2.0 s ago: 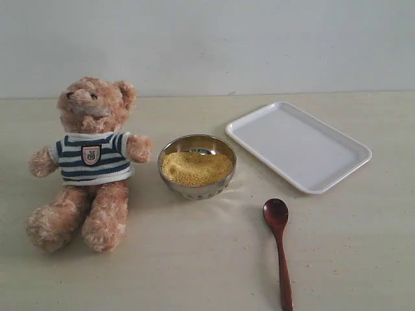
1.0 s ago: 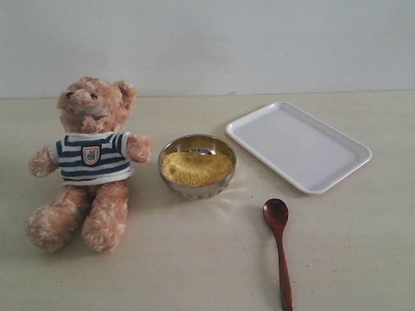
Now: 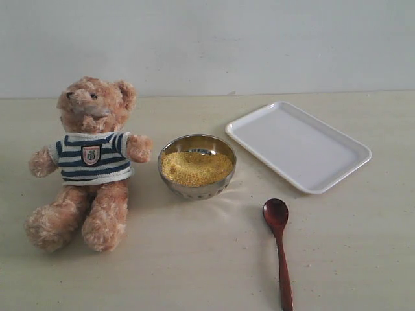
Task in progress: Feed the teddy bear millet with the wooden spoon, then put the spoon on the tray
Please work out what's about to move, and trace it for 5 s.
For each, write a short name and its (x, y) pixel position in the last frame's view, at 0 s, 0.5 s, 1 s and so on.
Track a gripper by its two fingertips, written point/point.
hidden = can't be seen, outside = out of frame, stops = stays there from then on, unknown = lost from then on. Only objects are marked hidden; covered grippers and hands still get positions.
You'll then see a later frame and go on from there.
teddy bear in striped shirt: (89, 166) (89, 166) (89, 166) (89, 166) (89, 166) (89, 166) (89, 166) (86, 165) (89, 163) (82, 169) (63, 187)
robot's left gripper: outside (40, 183)/(43, 182) outside/(45, 165) outside/(49, 182) (11, 175)/(60, 173) (30, 128)/(76, 126) (62, 143)/(100, 143) (55, 158)/(93, 164) (79, 165)/(83, 165) (64, 169)/(66, 170) (46, 193)/(54, 198)

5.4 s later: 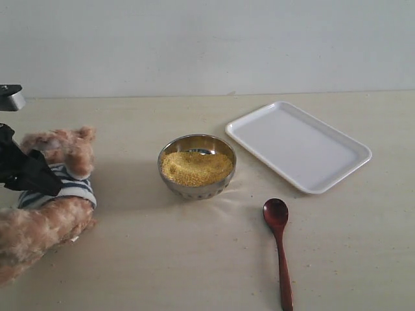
teddy bear in striped shirt: (48, 202) (47, 202) (46, 202) (46, 206) (51, 213) (43, 176) (46, 175) (65, 190) (77, 196) (81, 189) (83, 188)
robot's left gripper: (31, 182)/(60, 190) (11, 164)/(48, 170) (8, 194)/(57, 197) (33, 217)/(81, 211) (51, 234)/(80, 229) (20, 193)/(47, 198) outside/(4, 244) (35, 203)/(46, 238) (42, 207)/(51, 243) (47, 191)/(61, 226) (52, 200)/(66, 236)

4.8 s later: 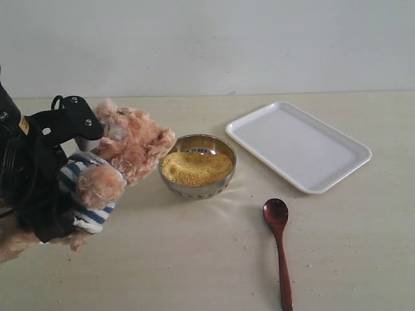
teddy bear in striped shirt: (83, 185) (83, 192) (82, 194) (81, 196) (79, 197) (86, 176) (92, 155) (96, 139) stops
robot's left gripper: (53, 193)/(67, 230) (51, 205)/(65, 241) (49, 208)/(63, 244) (48, 210)/(62, 245) (43, 216)/(56, 253) (64, 190)/(79, 225) (85, 154)/(105, 186) (92, 140)/(113, 172) stops
robot's right gripper: outside outside (362, 217)/(366, 216) (313, 234)/(317, 233) (302, 240)/(321, 234) (295, 247)/(328, 239) (318, 248)/(354, 241) (291, 282)/(328, 265) (266, 274)/(317, 267) (260, 271)/(309, 269) (256, 281)/(304, 278)

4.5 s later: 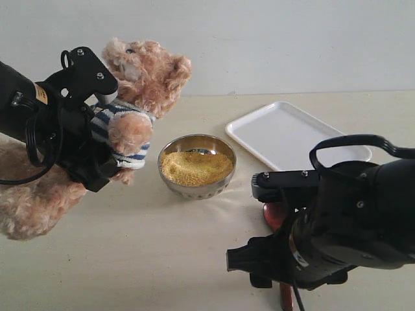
dark red wooden spoon: (279, 249) (279, 249) (279, 249) (279, 249) (279, 249) (282, 251) hidden hidden (239, 141) hidden hidden
robot's right gripper: (260, 271)/(309, 269) (256, 281)/(304, 278) (253, 273)/(298, 269) (267, 267)/(309, 266) (261, 276)/(304, 275) (283, 279)/(295, 279) (292, 250)/(304, 245) (284, 171)/(287, 158) (264, 143)/(263, 131) (255, 135)/(254, 123) (261, 149)/(260, 138)

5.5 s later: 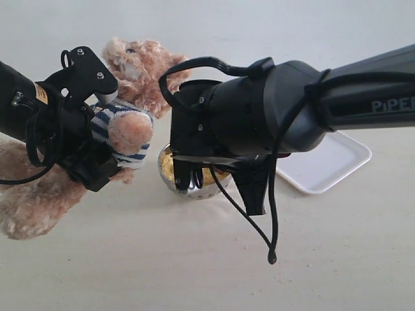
teddy bear in striped shirt: (96, 139) (96, 139) (96, 139) (96, 139) (96, 138) (97, 137) (93, 162) (91, 196) (95, 203) (96, 204) (98, 206)
dark red wooden spoon: (241, 154) (239, 159) (230, 167) (227, 165) (230, 155) (241, 161) (241, 157) (233, 152) (218, 149) (208, 146) (199, 144)
robot's left gripper: (92, 140)/(113, 171) (92, 140)/(113, 171) (92, 140)/(113, 171) (92, 140)/(113, 171) (92, 140)/(113, 171) (93, 139)/(113, 170) (87, 157)/(108, 187) (72, 205)/(87, 238) (84, 214)/(99, 245) (86, 206)/(100, 236) (94, 209)/(108, 239)
robot's right gripper: (265, 163)/(264, 152) (263, 167)/(263, 156) (245, 173)/(250, 162) (244, 173)/(251, 162) (254, 177)/(261, 166) (260, 178)/(268, 167) (261, 172)/(269, 160) (256, 172)/(265, 161) (237, 169)/(245, 157) (224, 171)/(231, 159) (208, 163)/(215, 151)

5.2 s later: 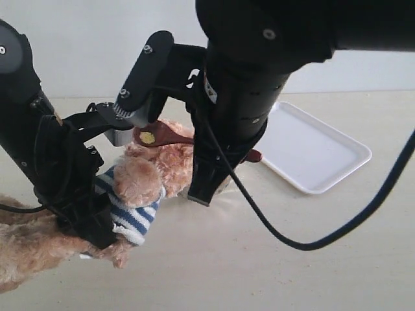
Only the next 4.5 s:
teddy bear in striped shirt: (99, 207) (99, 207) (99, 208) (97, 211) (95, 207) (92, 203) (91, 200) stops
dark red wooden spoon: (195, 143) (209, 145) hidden hidden hidden hidden (266, 124) (264, 142) (263, 145) (257, 152)
robot's left gripper: (94, 212)/(107, 243) (94, 213)/(107, 243) (94, 215)/(107, 245) (91, 218)/(105, 249) (89, 219)/(102, 250) (76, 217)/(91, 248) (70, 210)/(87, 240) stops
robot's right gripper: (218, 157)/(223, 144) (237, 156)/(238, 142) (230, 134)/(227, 120) (213, 137)/(209, 123) (221, 131)/(220, 117) (245, 140)/(247, 125) (296, 133)/(300, 121) (287, 158)/(291, 146) (289, 153)/(290, 141) (282, 156)/(281, 144)

